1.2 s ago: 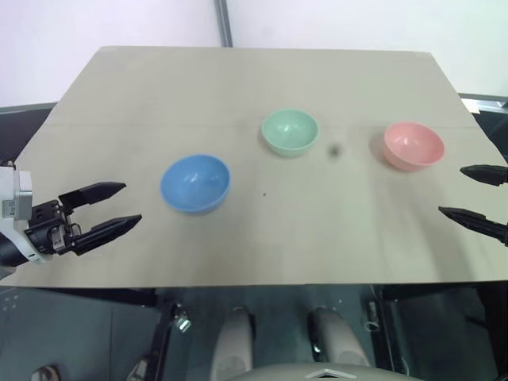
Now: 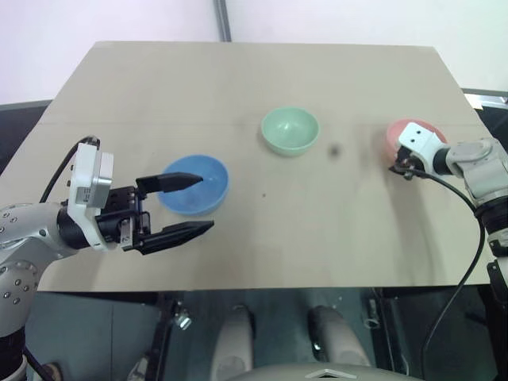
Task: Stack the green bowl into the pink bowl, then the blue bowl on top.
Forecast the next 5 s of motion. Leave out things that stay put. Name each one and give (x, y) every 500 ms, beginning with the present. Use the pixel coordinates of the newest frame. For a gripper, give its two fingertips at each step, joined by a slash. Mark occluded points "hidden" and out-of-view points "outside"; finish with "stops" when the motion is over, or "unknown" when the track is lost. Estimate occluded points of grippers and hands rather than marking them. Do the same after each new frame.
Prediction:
pink bowl: (415, 144) (371, 152) (320, 169) (285, 180) (283, 180) (283, 180) (286, 180) (287, 180) stops
green bowl: (290, 132) (290, 131) (290, 130) (285, 129) (283, 129) (283, 129) (285, 116) (285, 143) (286, 178) (289, 177) (293, 177)
blue bowl: (194, 184) (194, 184) (194, 184) (189, 185) (187, 186) (187, 186) (189, 185) (190, 184) (190, 184) (189, 178) (217, 160)
left gripper: (203, 179)/(214, 223) (198, 187)/(210, 232) (194, 197)/(205, 241) (192, 207)/(203, 251) (189, 211)/(202, 255) (188, 211)/(202, 255) (189, 208)/(204, 251) (184, 197)/(203, 236) (180, 188)/(200, 224) (185, 188)/(199, 217) (211, 182)/(221, 196)
right gripper: (398, 156)/(389, 168) (361, 145)/(353, 158) (318, 137)/(309, 155) (278, 122)/(270, 142) (261, 121)/(251, 142) (263, 129)/(255, 142) (273, 131)/(267, 139) (276, 144)/(270, 161) (285, 163)/(280, 192) (306, 169)/(301, 201) (324, 169)/(316, 201)

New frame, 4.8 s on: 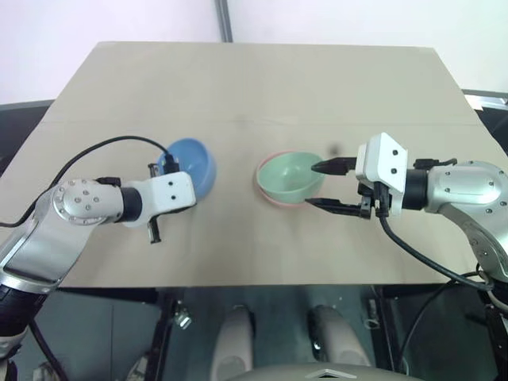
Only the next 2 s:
blue bowl: (186, 169) (264, 148) (279, 156) (287, 164) (289, 166)
left gripper: (186, 189)/(196, 203) (249, 171)/(260, 185) (261, 159)/(266, 175) (267, 144)/(268, 164) (252, 131)/(256, 150)
right gripper: (310, 167)/(304, 199) (344, 172)/(333, 203) (364, 173)/(347, 207) (376, 172)/(353, 211) (379, 173)/(354, 215)

